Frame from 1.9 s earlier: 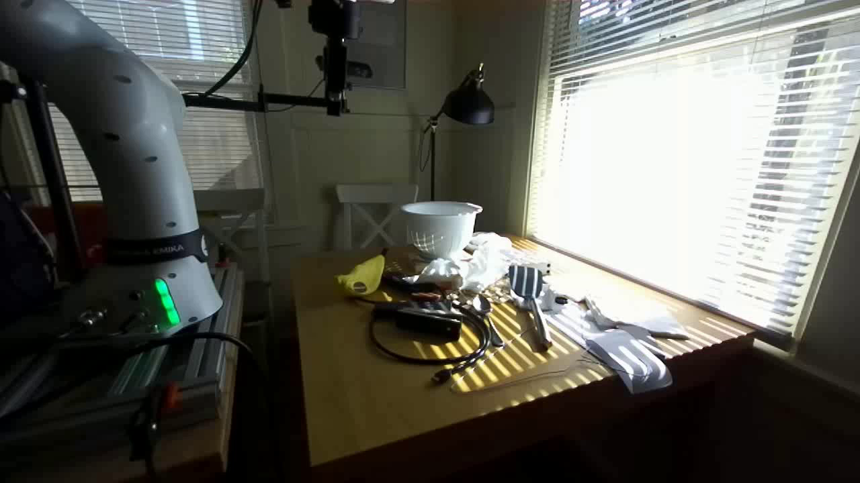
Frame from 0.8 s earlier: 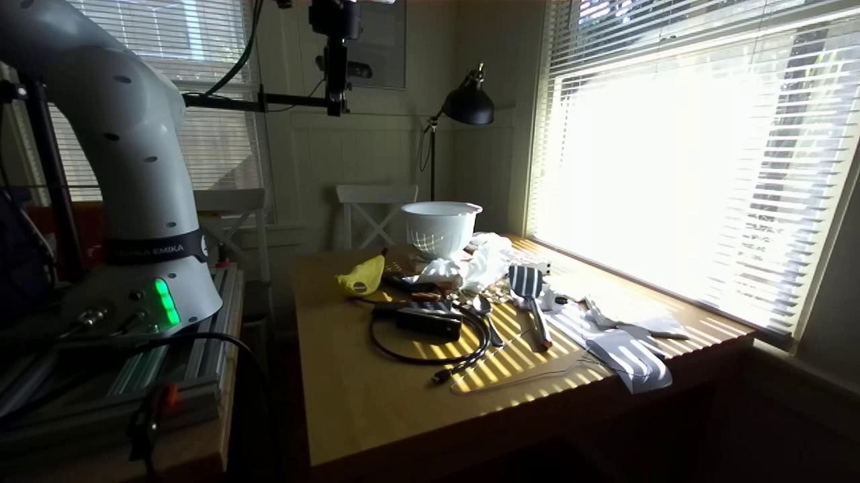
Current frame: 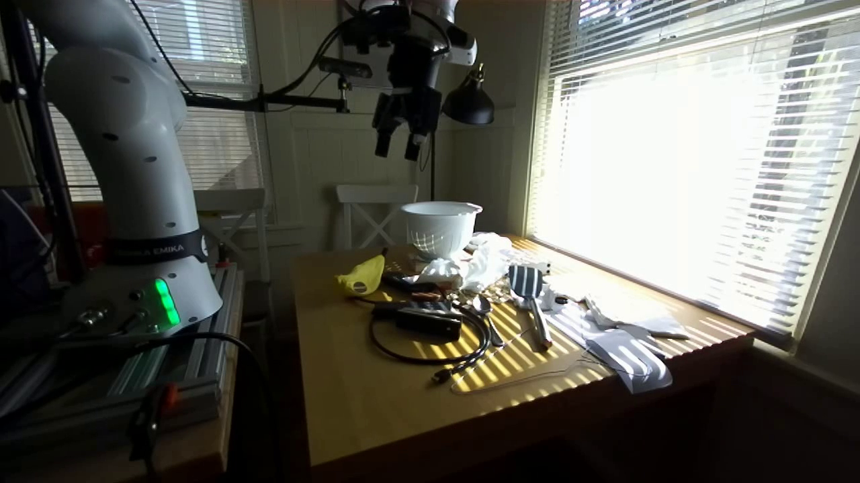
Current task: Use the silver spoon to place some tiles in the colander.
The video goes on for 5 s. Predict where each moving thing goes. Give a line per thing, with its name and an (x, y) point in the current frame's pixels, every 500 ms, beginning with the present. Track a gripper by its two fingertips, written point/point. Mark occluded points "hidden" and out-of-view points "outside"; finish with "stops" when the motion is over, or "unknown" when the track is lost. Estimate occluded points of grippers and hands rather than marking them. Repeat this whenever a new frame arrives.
gripper: (411, 160)/(383, 157) (444, 165)/(414, 165) (445, 167)/(414, 167) (480, 212)/(437, 206) (499, 247)/(453, 239) (511, 249)/(464, 246) (504, 292)/(459, 289) (499, 305)/(455, 301) (518, 292)/(476, 296) (510, 305)/(471, 309) (515, 310)/(476, 314)

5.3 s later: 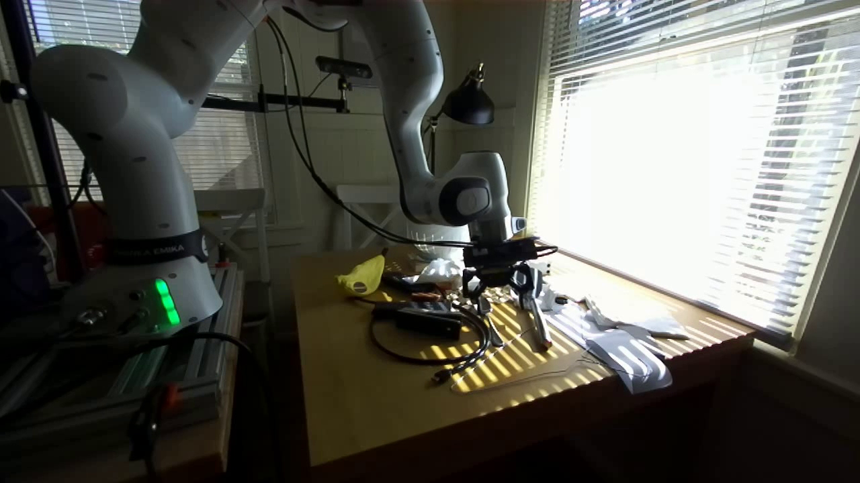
gripper: (519, 308)/(481, 312) (521, 313)/(483, 318) (523, 315)/(486, 320) (524, 318)/(487, 322) (524, 321)/(487, 323) (516, 320)/(482, 321) (496, 322)/(481, 322) (487, 324)/(483, 324) (497, 323)/(484, 323) (505, 322)/(471, 322) (507, 322)/(470, 322)

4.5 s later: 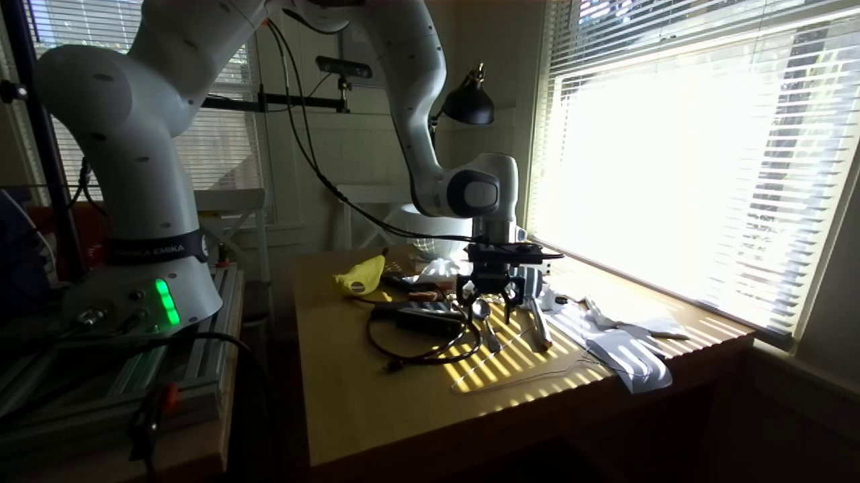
silver spoon: (486, 323) (486, 323) (486, 323) (486, 323) (486, 323) (486, 323) (486, 323) (491, 324) (492, 313) (489, 302) (483, 300)
gripper: (504, 322)/(472, 322) (507, 322)/(470, 322) (509, 315)/(470, 316) (510, 315)/(473, 315) (509, 318)/(474, 318) (509, 322)/(479, 322) (505, 323)/(483, 323) (495, 323)/(492, 323) (497, 323)/(493, 323) (491, 305)/(487, 305) (487, 307)/(484, 307)

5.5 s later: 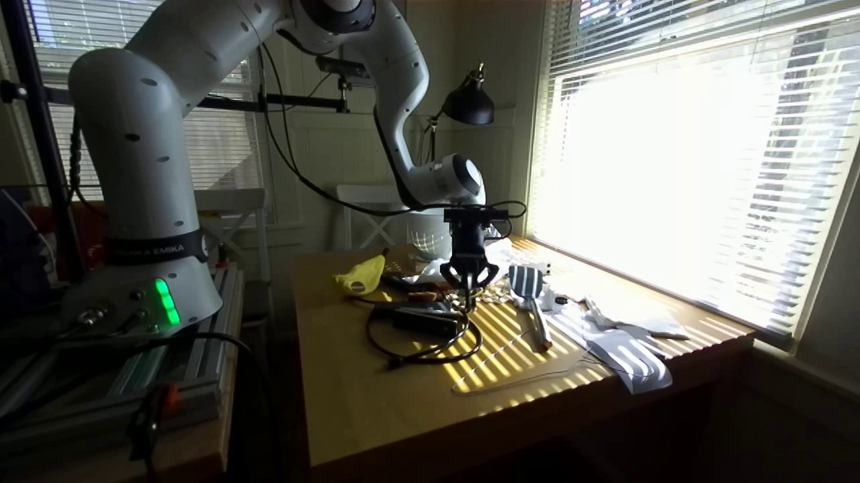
silver spoon: (468, 299) (476, 300) (480, 303) (477, 299) (479, 296) (487, 296) (495, 295) (499, 290) (497, 269) (499, 237) (499, 215)
crumpled white tissue: (442, 272) (440, 272) (438, 272) (431, 272) stops
gripper: (474, 306)/(470, 306) (484, 301)/(480, 302) (485, 304)/(482, 305) (480, 298)/(477, 299) (482, 298)/(479, 299) (492, 296)/(489, 297) (499, 293)/(496, 294) (503, 290)/(500, 291) (499, 270)/(496, 270) (505, 234)/(502, 234) (497, 214)/(494, 214)

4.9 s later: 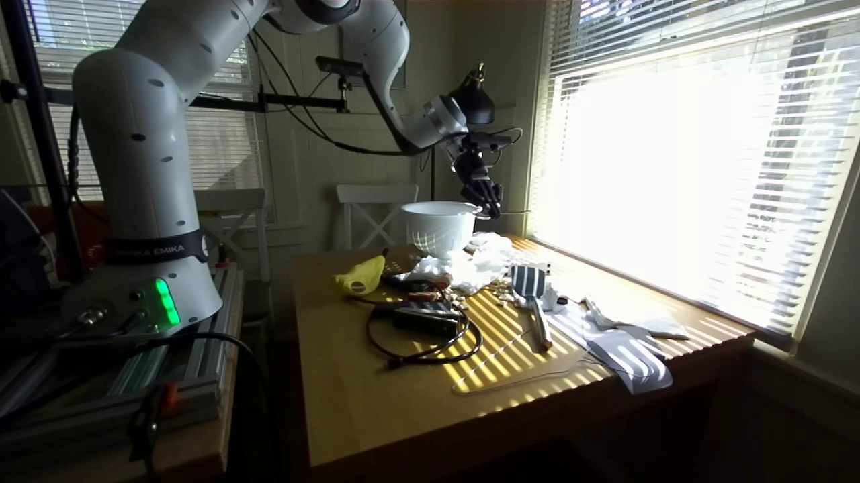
silver spoon: (499, 215) (498, 213) (496, 206) (497, 201) (495, 199) (487, 187) (482, 177) (485, 175) (505, 184) (519, 221) (529, 289)
gripper: (499, 215)/(497, 215) (498, 216)/(496, 216) (496, 205)/(494, 205) (497, 201)/(495, 201) (489, 200)/(488, 200) (484, 188)/(484, 188) (481, 179)/(480, 179) (483, 176)/(482, 176) (503, 185)/(502, 186) (521, 220)/(519, 221) (526, 285)/(524, 286)

